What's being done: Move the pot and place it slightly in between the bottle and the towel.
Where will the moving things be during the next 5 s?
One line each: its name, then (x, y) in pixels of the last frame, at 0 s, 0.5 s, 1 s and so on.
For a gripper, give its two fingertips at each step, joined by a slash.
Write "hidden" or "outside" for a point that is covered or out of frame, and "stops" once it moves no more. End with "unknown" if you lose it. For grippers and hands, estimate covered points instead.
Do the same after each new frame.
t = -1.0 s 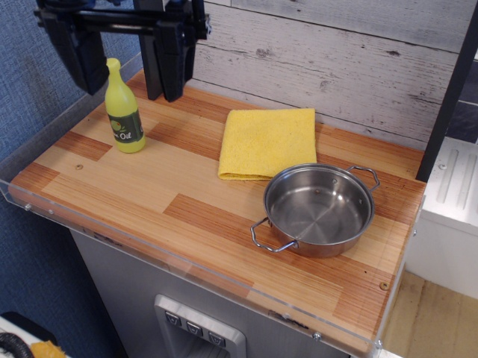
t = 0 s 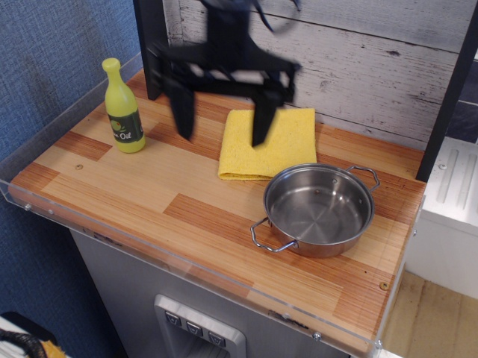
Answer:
steel pot: (318, 211) (318, 211) (318, 211) (318, 211) (294, 196) (264, 177) (234, 158) (187, 153) (154, 165) (159, 165) (161, 171)
black robot gripper: (187, 139)/(257, 146) (217, 178)/(277, 184) (233, 201)/(289, 207) (246, 213)/(285, 221) (230, 204)/(257, 209) (205, 189)/(225, 190) (181, 175)/(193, 171) (137, 175)/(150, 170) (105, 189)/(119, 183) (114, 192)/(127, 187) (106, 198)/(133, 190)

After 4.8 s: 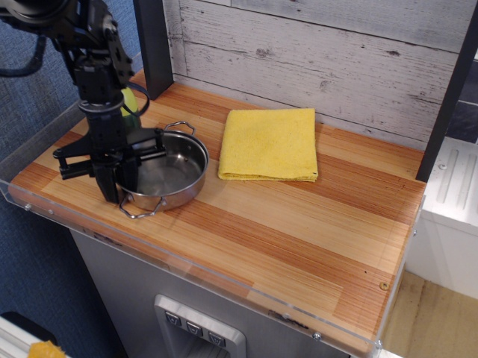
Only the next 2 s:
black robot gripper: (113, 203)/(130, 195) (95, 190)/(138, 181) (91, 164)/(150, 157) (130, 122)/(189, 121) (188, 85)/(246, 87)

